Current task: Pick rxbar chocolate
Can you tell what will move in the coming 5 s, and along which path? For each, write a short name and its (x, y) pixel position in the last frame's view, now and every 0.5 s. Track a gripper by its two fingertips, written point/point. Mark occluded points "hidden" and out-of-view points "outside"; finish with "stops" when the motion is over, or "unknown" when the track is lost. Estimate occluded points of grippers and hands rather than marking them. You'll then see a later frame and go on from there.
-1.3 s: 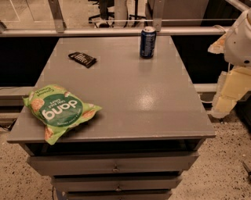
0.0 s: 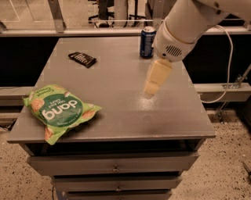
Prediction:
dark chocolate RXBAR: (82, 59) (82, 59) (82, 59) (82, 59) (82, 59) (82, 59) (82, 59) (82, 59) (81, 60) (80, 61) (79, 56)
robot gripper: (147, 96)/(155, 46) (141, 94)/(151, 45) (126, 87)/(138, 42) (109, 79)/(123, 41) (96, 74)/(110, 41) (83, 69)/(97, 42) (76, 68)/(91, 44) (76, 68)/(89, 48) (78, 66)/(86, 53) (80, 65)/(84, 57) (79, 60)/(83, 52)

